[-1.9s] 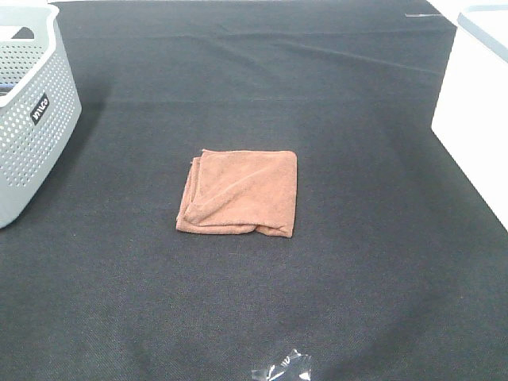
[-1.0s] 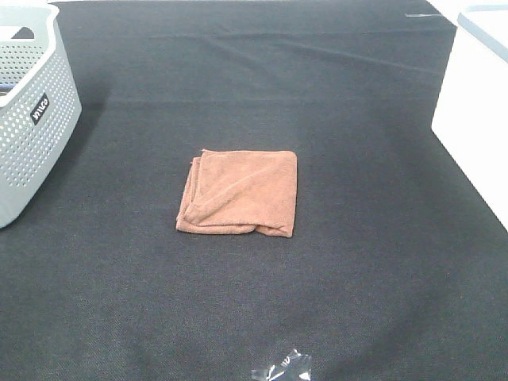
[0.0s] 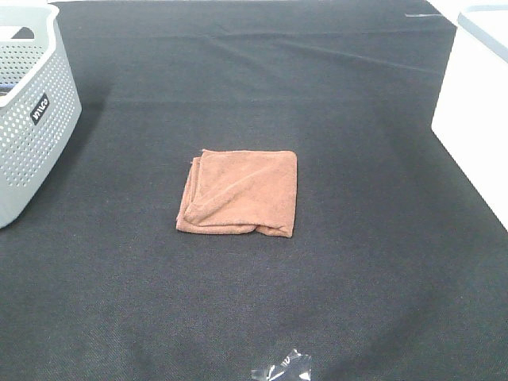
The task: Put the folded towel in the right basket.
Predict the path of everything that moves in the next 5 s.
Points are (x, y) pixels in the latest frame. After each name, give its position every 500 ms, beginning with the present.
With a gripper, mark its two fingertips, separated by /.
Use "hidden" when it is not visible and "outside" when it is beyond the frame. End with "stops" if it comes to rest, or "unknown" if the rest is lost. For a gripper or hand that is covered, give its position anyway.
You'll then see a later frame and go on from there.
orange folded towel: (240, 193) (240, 193) (240, 193) (240, 193) (240, 193) (240, 193) (240, 193) (240, 193) (240, 193) (240, 193) (224, 193)
black robot gripper: outside outside outside outside outside outside (335, 90)/(404, 128) (279, 156)/(335, 182) (262, 162)/(317, 188) (245, 167)/(299, 193) (208, 178)/(256, 193)

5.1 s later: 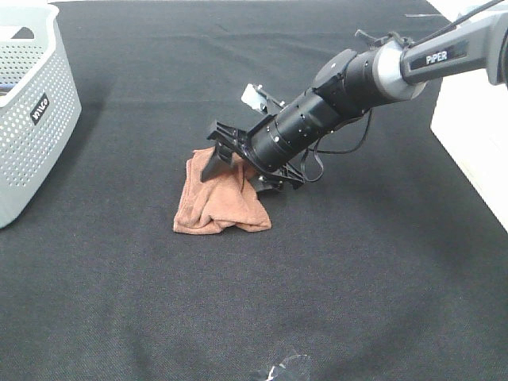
orange folded towel: (221, 193) (219, 191) (240, 136) hidden hidden hidden hidden hidden hidden hidden hidden
black robot gripper: (202, 179)/(249, 193) (218, 186)/(230, 191) (238, 121)/(246, 125) outside outside outside outside outside outside outside outside

